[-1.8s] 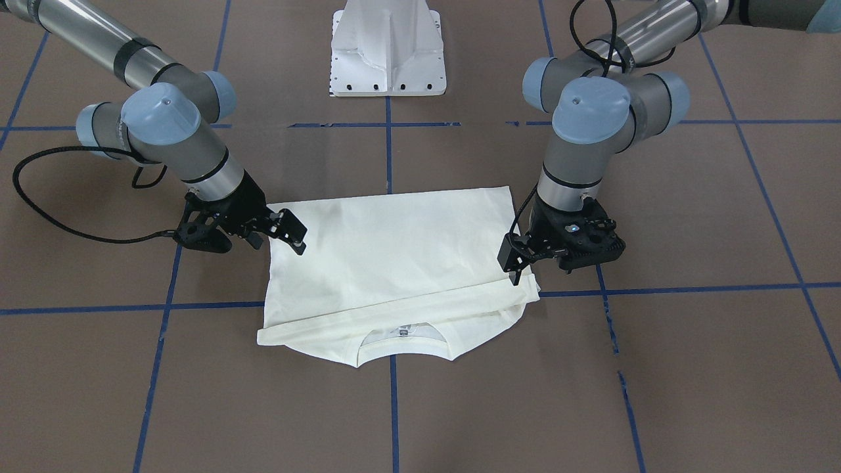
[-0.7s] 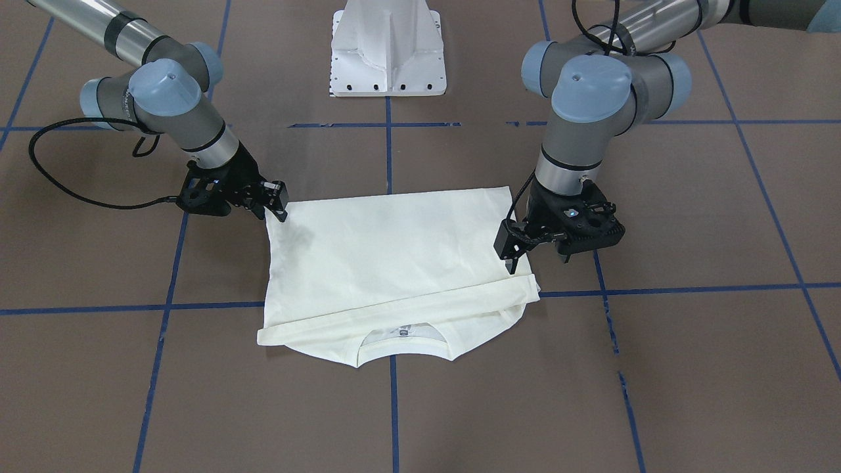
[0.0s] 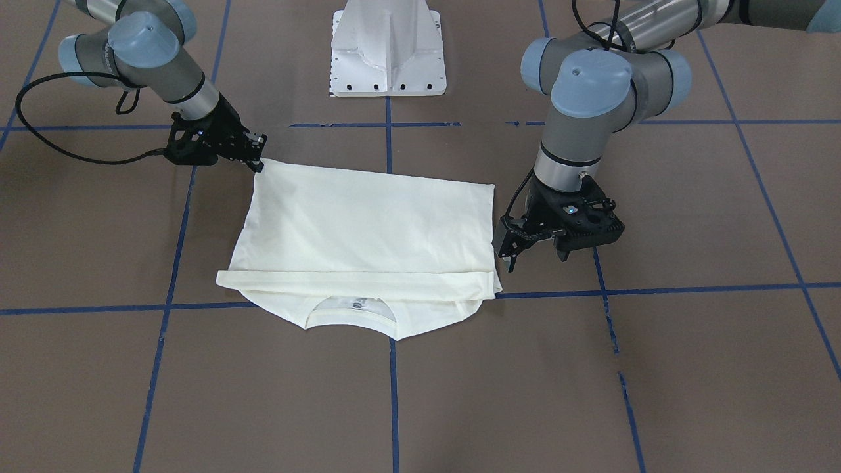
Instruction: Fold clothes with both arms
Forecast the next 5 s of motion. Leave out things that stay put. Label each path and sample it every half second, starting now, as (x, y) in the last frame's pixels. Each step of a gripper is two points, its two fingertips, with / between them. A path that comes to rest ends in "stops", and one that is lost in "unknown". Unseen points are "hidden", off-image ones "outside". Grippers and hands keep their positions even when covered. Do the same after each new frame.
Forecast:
white T-shirt: (365, 248) (337, 210) (327, 196) stops
robot's left gripper: (559, 260)/(510, 270) (554, 254)/(505, 264) (506, 206)/(463, 215) (466, 166)/(432, 176) (473, 176)/(445, 186) (475, 178)/(448, 188) (472, 176)/(448, 184) (463, 179)/(454, 183) (460, 182)/(460, 182) (477, 178)/(455, 186) (484, 172)/(448, 186)
robot's right gripper: (261, 173)/(260, 173) (265, 99)/(264, 99) (284, 93)/(265, 94) (280, 119)/(245, 122) (285, 125)/(250, 128) stops

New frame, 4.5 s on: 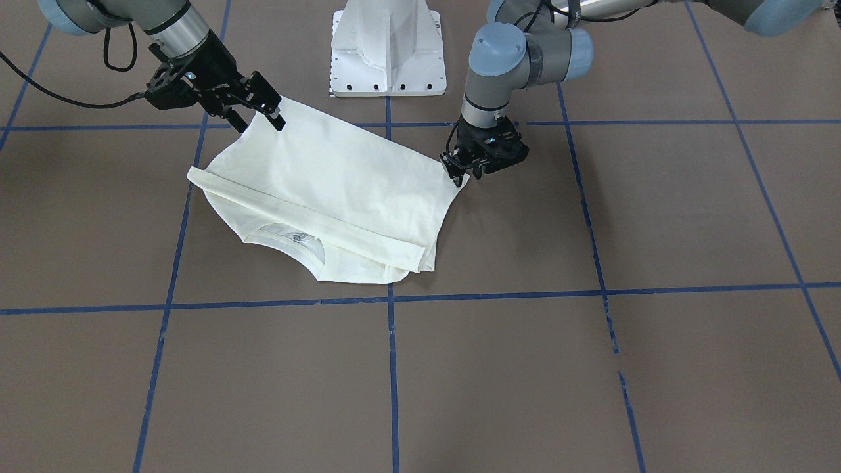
white T-shirt: (327, 196) (327, 196) (327, 196) (328, 196) (337, 204) (357, 221) (377, 238) (389, 256) (392, 269) stops
robot's left gripper: (477, 178)/(455, 186) (484, 172)/(448, 186) (479, 177)/(451, 189) (465, 183)/(460, 185) (465, 186)/(463, 187) (492, 234)/(490, 235) (501, 309)/(499, 310) (471, 357)/(469, 357) (483, 374)/(476, 376) (488, 359)/(448, 365) (514, 289)/(463, 292)
robot's right gripper: (282, 130)/(247, 133) (282, 130)/(247, 133) (281, 131)/(246, 133) (280, 131)/(244, 134) (279, 132)/(244, 134) (278, 132)/(243, 134) (276, 135)/(241, 137) (275, 138)/(240, 139) (275, 140)/(240, 141) (276, 157)/(239, 156) (327, 166)/(283, 164)

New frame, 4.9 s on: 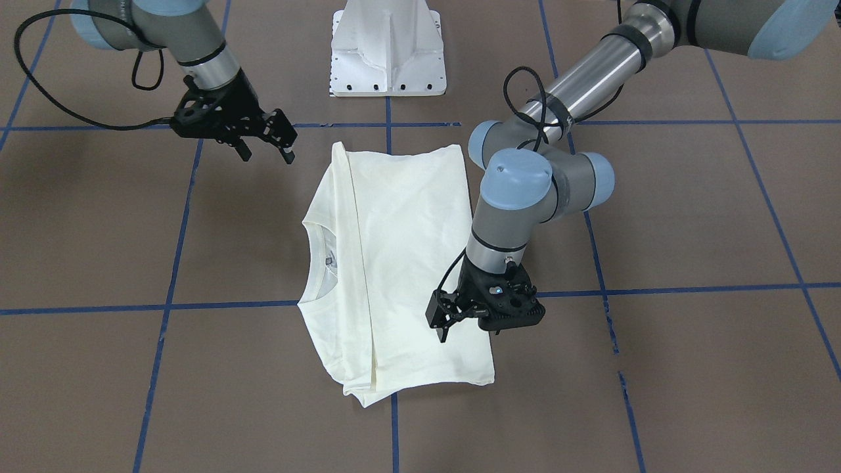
robot's left gripper: (506, 304)/(456, 309) (528, 235)/(477, 234) (523, 224)/(472, 222) (520, 223)/(470, 220) (518, 222)/(468, 220) (514, 220)/(464, 217) (504, 215)/(455, 213) (493, 208)/(446, 206) (495, 209)/(447, 207) (489, 183)/(450, 188) (465, 151)/(434, 167)
robot's right gripper: (317, 166)/(274, 163) (356, 162)/(312, 166) (352, 158)/(310, 165) (351, 157)/(311, 165) (347, 160)/(307, 167) (339, 170)/(297, 175) (323, 177)/(280, 181) (307, 172)/(261, 177) (321, 184)/(274, 190) (341, 178)/(294, 187) (345, 176)/(298, 184)

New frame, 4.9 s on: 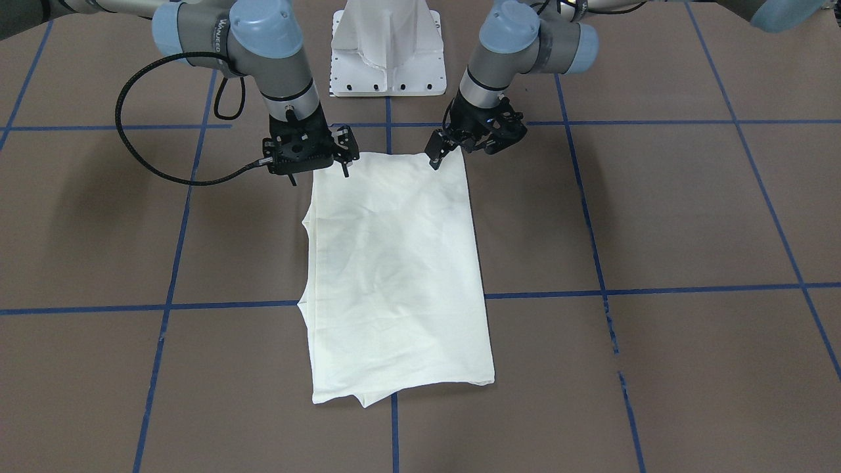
robot's left gripper: (465, 154)/(434, 168) (467, 148)/(439, 165) (464, 152)/(444, 165) (455, 151)/(442, 159) (450, 152)/(448, 153) (450, 142)/(448, 143) stops
robot's right gripper: (345, 176)/(298, 184) (345, 176)/(298, 184) (345, 176)/(297, 184) (341, 178)/(294, 185) (340, 178)/(293, 185) (353, 171)/(311, 169) (352, 176)/(313, 169) (350, 177)/(311, 170) (344, 178)/(318, 173) (336, 179)/(332, 178) (337, 178)/(334, 178)

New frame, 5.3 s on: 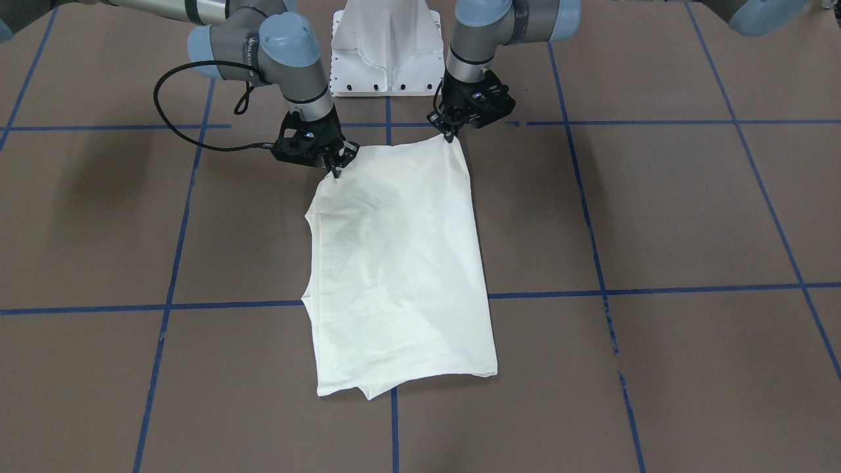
white T-shirt: (398, 268) (402, 230) (406, 236) (411, 248) (416, 259) (420, 270) (424, 280) (421, 281) stops
robot's left gripper: (448, 136)/(446, 136) (436, 95)/(434, 95) (434, 85)/(432, 85) (460, 135)/(458, 135) (479, 198)/(477, 199) (488, 238)/(487, 239) (493, 256)/(491, 257) (536, 273)/(500, 286) (568, 275)/(522, 287) (514, 230)/(471, 231) (483, 227)/(444, 223)
robot's right gripper: (336, 169)/(334, 169) (324, 143)/(322, 142) (328, 146)/(326, 146) (341, 200)/(338, 200) (353, 254)/(350, 253) (368, 282)/(366, 281) (373, 297)/(365, 295) (379, 307)/(334, 291) (399, 281)/(351, 268) (379, 290)/(329, 279) (328, 306)/(275, 298)

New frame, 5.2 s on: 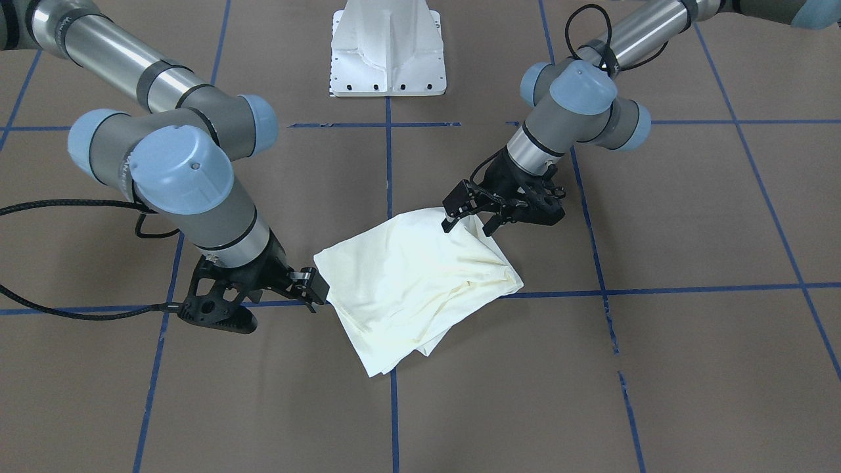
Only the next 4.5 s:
white T-shirt: (418, 282) (418, 282) (418, 282) (417, 277) (416, 271) (415, 265) stops
robot's left gripper: (483, 238)/(445, 233) (472, 240)/(435, 233) (453, 224)/(417, 215) (438, 207)/(403, 198) (426, 189)/(393, 180) (430, 165)/(396, 154) (458, 145)/(426, 132) (545, 174)/(511, 159) (682, 218)/(635, 205) outside/(782, 200)
robot's right gripper: (311, 308)/(258, 300) (281, 313)/(227, 305) (267, 318)/(212, 310) (254, 322)/(199, 315) (245, 325)/(189, 318) (240, 327)/(184, 320) (223, 322)/(167, 317) (160, 289)/(103, 287) (48, 237)/outside outside

